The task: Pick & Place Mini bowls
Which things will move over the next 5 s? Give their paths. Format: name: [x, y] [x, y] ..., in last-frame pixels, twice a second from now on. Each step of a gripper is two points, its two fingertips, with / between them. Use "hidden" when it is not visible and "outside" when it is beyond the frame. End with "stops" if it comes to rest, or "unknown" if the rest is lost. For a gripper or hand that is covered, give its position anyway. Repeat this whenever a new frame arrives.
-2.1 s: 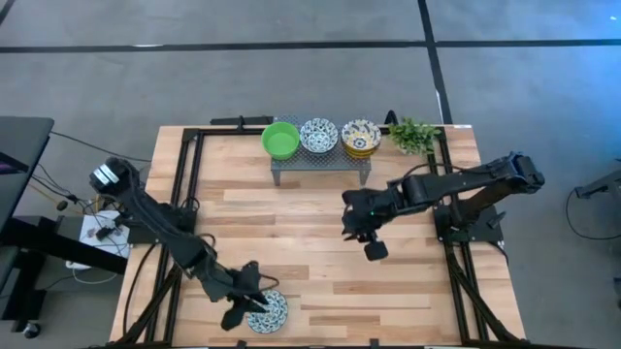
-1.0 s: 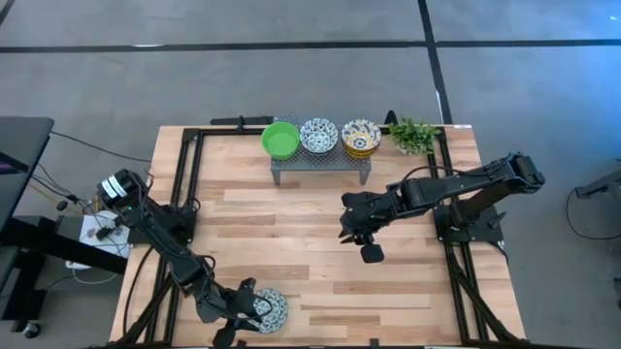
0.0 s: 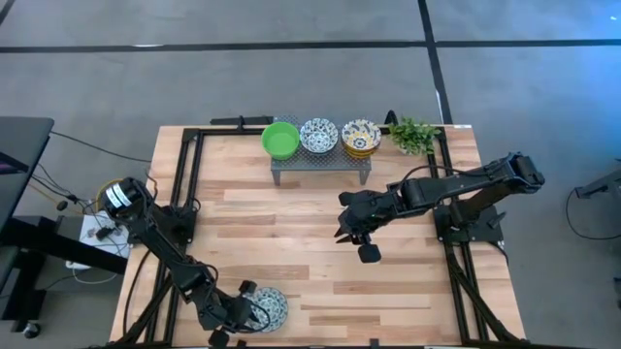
blue patterned mini bowl: [267, 309] [269, 301] [280, 280] [291, 260] [300, 249] [301, 240] [314, 209] [317, 174] [312, 146] [311, 134] [312, 131]
robot's left gripper: [257, 323]/[254, 330] [262, 320]/[261, 321] [277, 300]/[276, 301] [291, 279]/[291, 280] [296, 264]/[296, 264] [299, 257]/[299, 257] [319, 225]/[319, 225] [320, 196]/[320, 196] [315, 160]/[315, 160] [316, 150]/[316, 150] [317, 148]/[317, 148]
robot's right gripper: [338, 243]/[336, 239] [338, 243]/[336, 239] [338, 243]/[336, 239] [341, 243]/[339, 238] [353, 240]/[352, 235] [361, 250]/[359, 245] [379, 226]/[378, 221] [378, 226]/[377, 221] [375, 227]/[374, 222] [375, 227]/[374, 222] [370, 223]/[369, 219]

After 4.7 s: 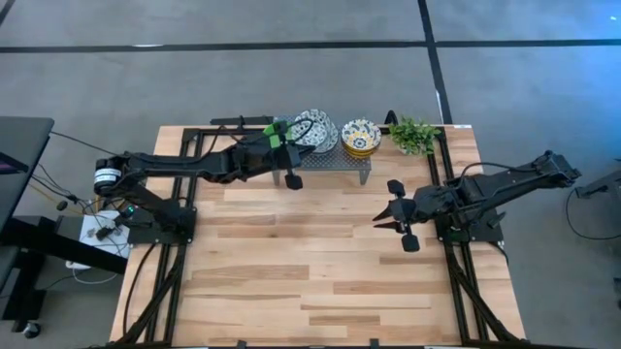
robot's left gripper: [315, 148]/[315, 148] [317, 147]/[317, 147] [318, 151]/[318, 151] [318, 149]/[319, 152] [320, 145]/[321, 151] [308, 166]/[309, 169] [276, 187]/[276, 187] [248, 187]/[248, 187] [244, 189]/[244, 189] [242, 193]/[242, 194] [244, 200]/[244, 200]
robot's right gripper: [374, 227]/[373, 222] [365, 225]/[364, 220] [360, 228]/[359, 223] [360, 228]/[359, 223] [359, 227]/[358, 222] [356, 220]/[355, 215] [356, 217]/[356, 216] [381, 203]/[381, 203] [400, 201]/[400, 201] [395, 204]/[395, 204] [388, 203]/[388, 203]

